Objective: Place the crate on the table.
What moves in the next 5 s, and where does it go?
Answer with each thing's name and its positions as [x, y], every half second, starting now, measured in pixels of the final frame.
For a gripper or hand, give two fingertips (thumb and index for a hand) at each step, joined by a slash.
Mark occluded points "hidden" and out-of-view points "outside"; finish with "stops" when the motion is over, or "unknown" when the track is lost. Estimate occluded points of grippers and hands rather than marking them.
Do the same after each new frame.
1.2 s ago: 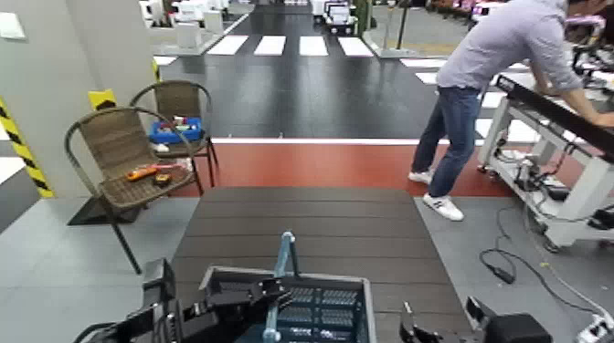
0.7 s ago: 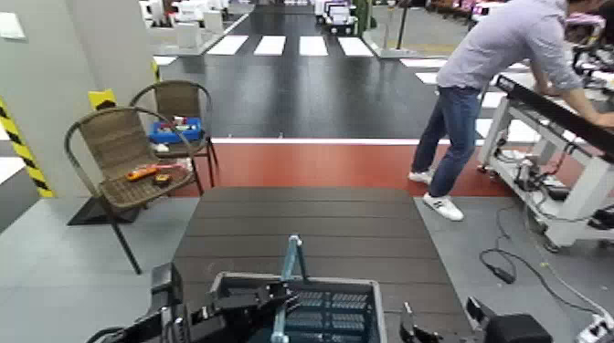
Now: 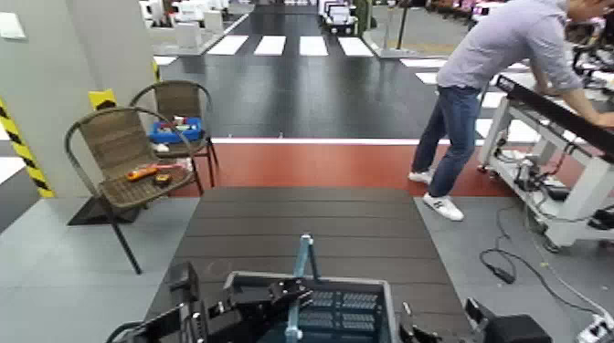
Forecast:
blue plastic crate with handle: [307, 324] [309, 312] [320, 298] [328, 288] [328, 283] [320, 283] stops
human hand on the left: [551, 93]/[565, 92] [551, 93]/[565, 92] [551, 93]/[565, 93] [551, 93]/[566, 93] [552, 94]/[566, 94] [552, 94]/[567, 94] [552, 94]/[567, 94] [552, 94]/[567, 94] [537, 91]/[551, 94] [512, 87]/[523, 94] [505, 88]/[515, 97]
human hand on the right: [609, 116]/[612, 123] [609, 116]/[612, 123] [609, 115]/[612, 123] [609, 115]/[612, 123] [609, 115]/[612, 123] [609, 115]/[612, 123] [609, 115]/[612, 123] [609, 115]/[612, 123] [523, 92]/[522, 101] [381, 54]/[370, 64] [335, 42]/[320, 55]
robot's left gripper: [309, 286]/[308, 282] [319, 275]/[318, 271] [330, 255]/[330, 251] [340, 241]/[340, 238] [341, 230]/[340, 227] [333, 229]/[333, 226] [331, 231]/[331, 228] [331, 236]/[331, 231] [326, 246]/[323, 222] [298, 247]/[300, 214] [242, 227]/[263, 212]
robot's right gripper: [409, 319]/[476, 313] [407, 319]/[474, 313] [405, 317]/[471, 312] [402, 316]/[467, 311] [400, 315]/[465, 309] stops

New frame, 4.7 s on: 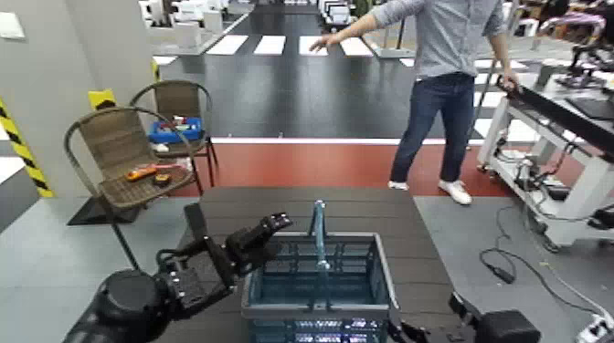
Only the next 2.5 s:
human hand on the left: [503, 85]/[512, 94] [506, 90]/[516, 100] [510, 96]/[520, 106] [517, 97]/[529, 106] [528, 96]/[540, 101] [538, 94]/[552, 97]
human hand on the right: [323, 38]/[309, 50] [342, 44]/[327, 58] [361, 50]/[346, 66] [417, 65]/[405, 80] [497, 86]/[492, 98] [577, 107]/[578, 116]
robot's left gripper: [283, 242]/[290, 214] [209, 228]/[240, 216] [156, 253]/[207, 250] [144, 299]/[206, 301] [147, 306]/[210, 311] [147, 306]/[211, 311]

